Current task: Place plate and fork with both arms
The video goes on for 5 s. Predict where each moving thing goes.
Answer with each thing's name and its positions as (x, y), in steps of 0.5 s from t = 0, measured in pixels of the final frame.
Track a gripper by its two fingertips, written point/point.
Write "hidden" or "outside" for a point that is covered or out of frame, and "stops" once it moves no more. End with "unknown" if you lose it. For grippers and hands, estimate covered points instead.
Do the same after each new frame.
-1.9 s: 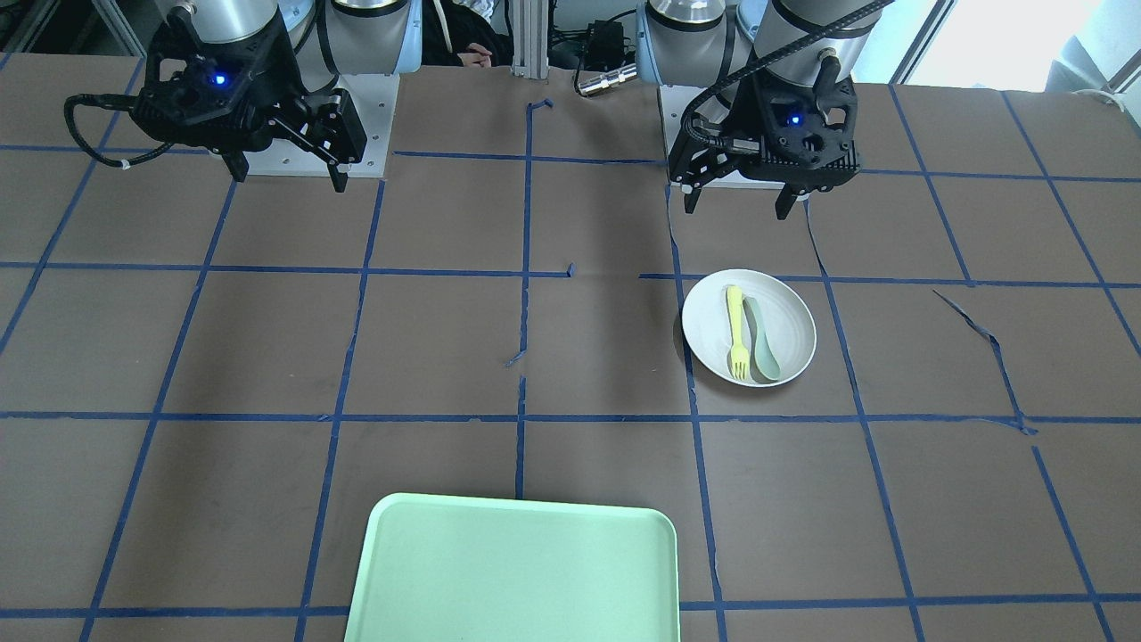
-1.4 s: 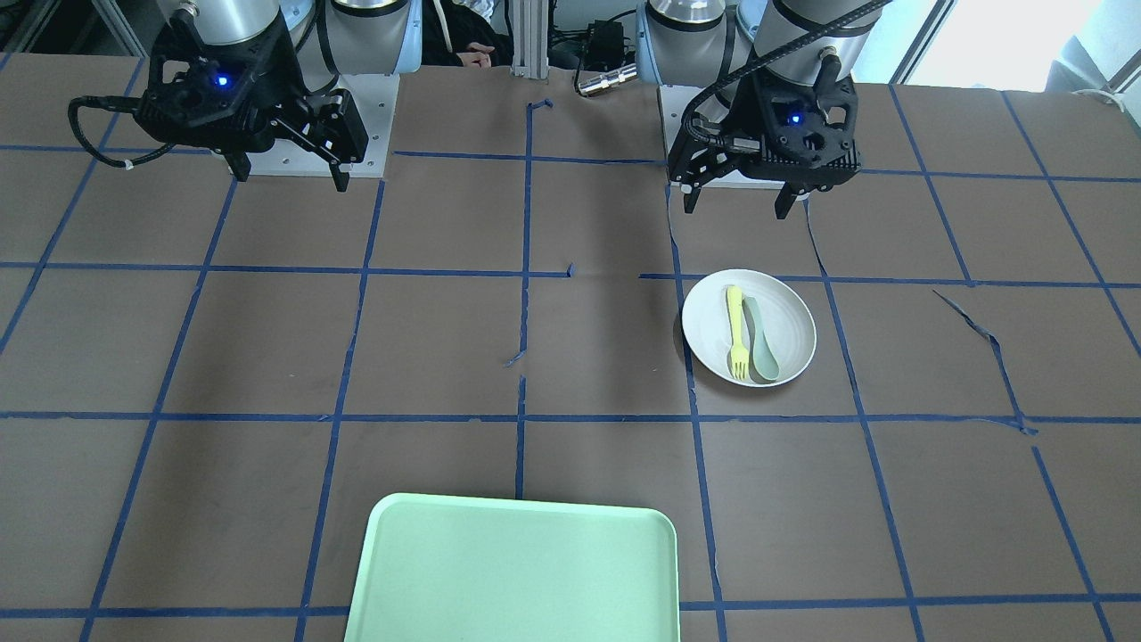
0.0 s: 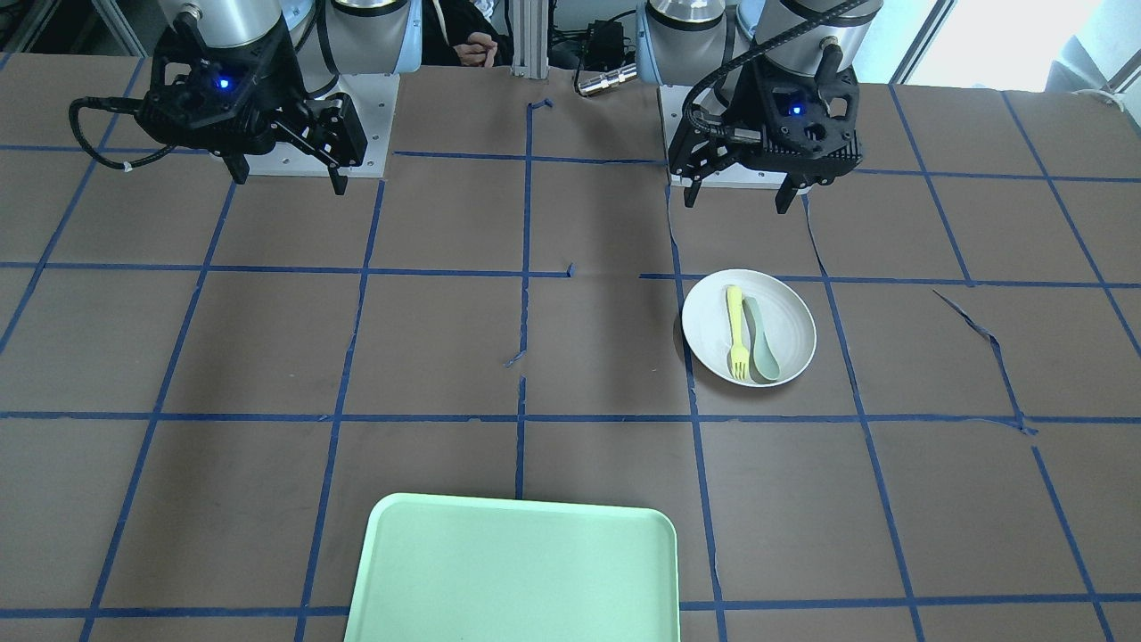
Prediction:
white round plate: (749, 328) (749, 328) (749, 328) (749, 328) (749, 328) (750, 334) (751, 344) (749, 356) (688, 417) (628, 478) (567, 539)
yellow plastic fork: (736, 332) (736, 332) (736, 332) (736, 332) (736, 332) (737, 338) (738, 349) (737, 363) (677, 423) (618, 483) (558, 542)
pale green spoon: (761, 341) (761, 341) (761, 341) (761, 341) (761, 341) (762, 347) (763, 357) (762, 371) (703, 433) (645, 495) (587, 556)
robot's left gripper: (776, 208)/(692, 202) (777, 210)/(693, 204) (801, 228)/(721, 227) (858, 284)/(793, 277) (846, 338)/(790, 335) (828, 329)/(790, 330) (810, 330)/(807, 330) (813, 341)/(810, 341) (785, 373)/(783, 372) (726, 454)/(723, 454) (649, 534)/(646, 534)

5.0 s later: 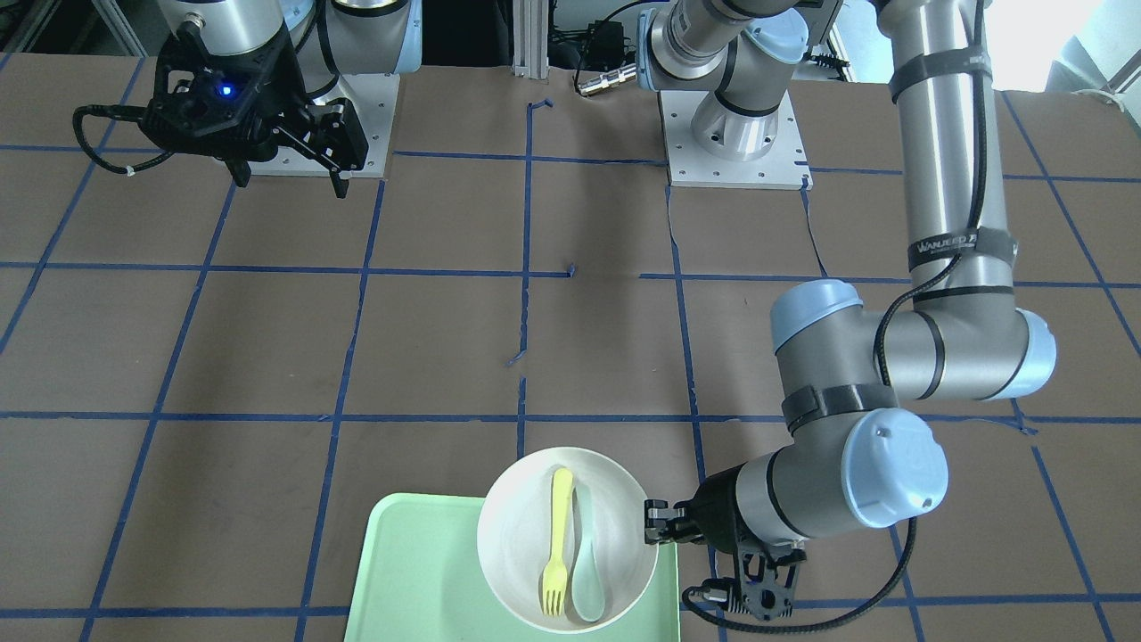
white round plate: (567, 539) (548, 554) (530, 569) (515, 581) stops
yellow plastic fork: (558, 542) (540, 559) (522, 577) (508, 590) stops
pale green spoon: (587, 556) (567, 573) (547, 590) (531, 603) stops
robot's left gripper: (649, 534)/(646, 534) (605, 583)/(602, 582) (594, 589)/(589, 588) (643, 575)/(584, 569) (744, 436)/(674, 434) (783, 284)/(705, 289) (789, 225)/(708, 229) (788, 225)/(706, 229) (782, 228)/(702, 232) (778, 230)/(699, 234) (775, 236)/(696, 240)
robot's right gripper: (340, 194)/(250, 184) (340, 194)/(250, 184) (341, 194)/(252, 184) (344, 194)/(254, 185) (344, 194)/(254, 185) (343, 195)/(253, 186) (345, 229)/(255, 220) (432, 373)/(346, 375) (493, 524)/(413, 530) (508, 585)/(436, 589) (523, 586)/(462, 586)

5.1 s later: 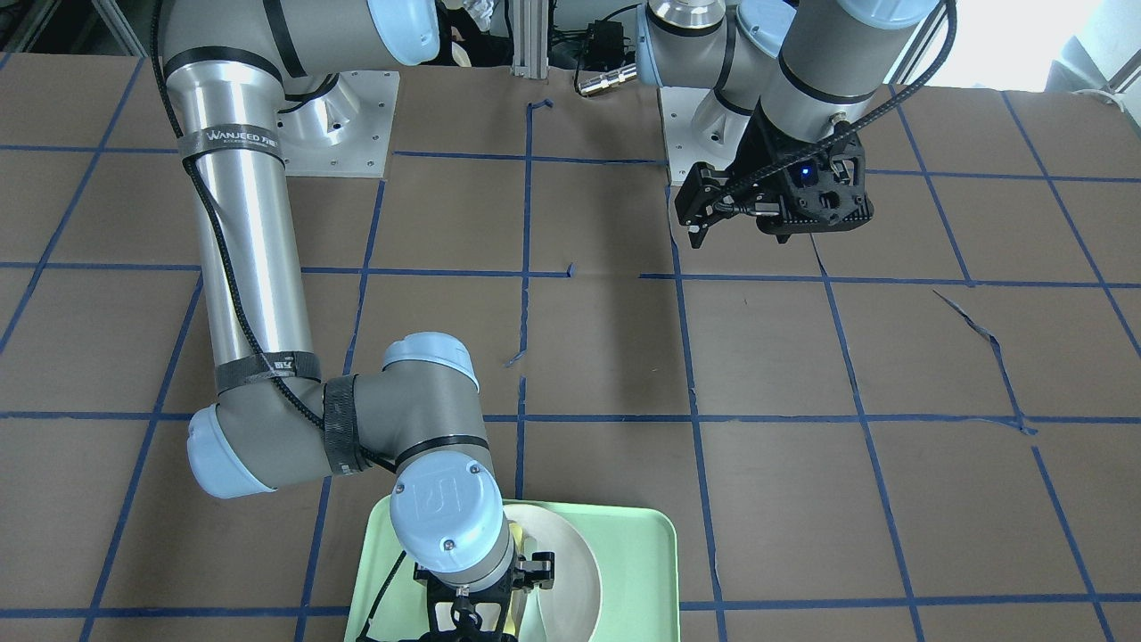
yellow plastic fork: (508, 590) (505, 591) (501, 593) (498, 594) (496, 594) (494, 594) (491, 593) (489, 592) (453, 593) (424, 594) hidden
pale green spoon: (533, 603) (541, 602) (548, 602) stops
robot's right gripper: (527, 583)/(468, 582) (527, 574)/(476, 573) (524, 572)/(478, 572) (516, 572)/(485, 571) (512, 570)/(488, 569) (514, 565)/(487, 565) (513, 566)/(488, 565) (504, 566)/(497, 566) (485, 570)/(478, 570) (414, 574)/(407, 573) (402, 570)/(394, 570)

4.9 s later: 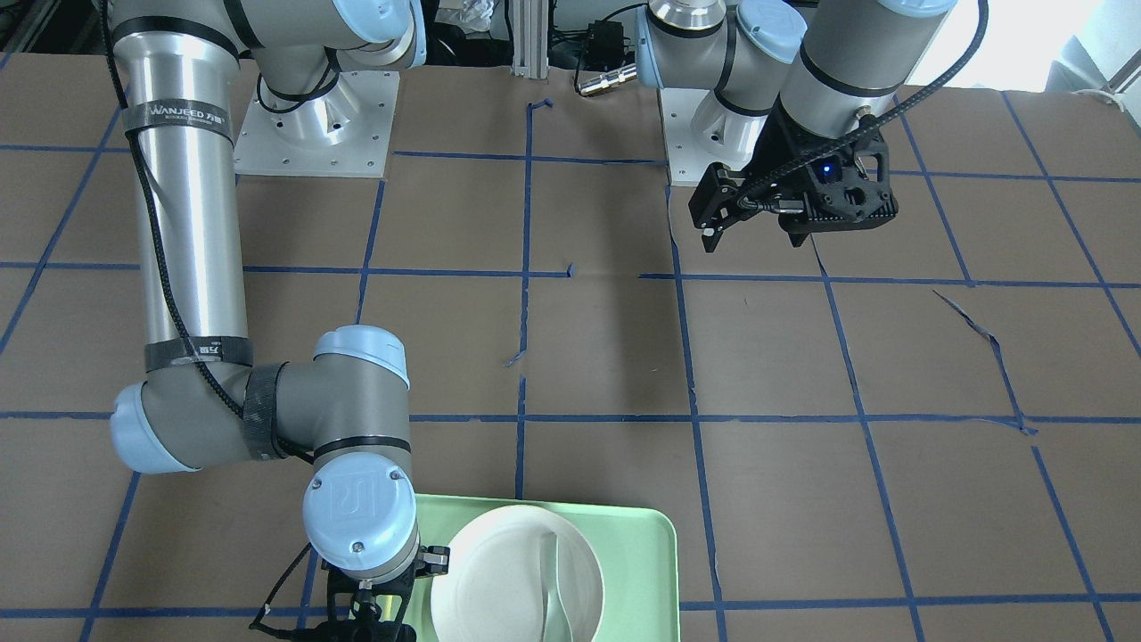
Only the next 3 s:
robot's right gripper: (400, 571)/(393, 570) (418, 568)/(391, 566) (426, 562)/(351, 558) (392, 461)/(307, 453) (339, 295)/(249, 285) (334, 241)/(242, 231) (337, 240)/(245, 230)

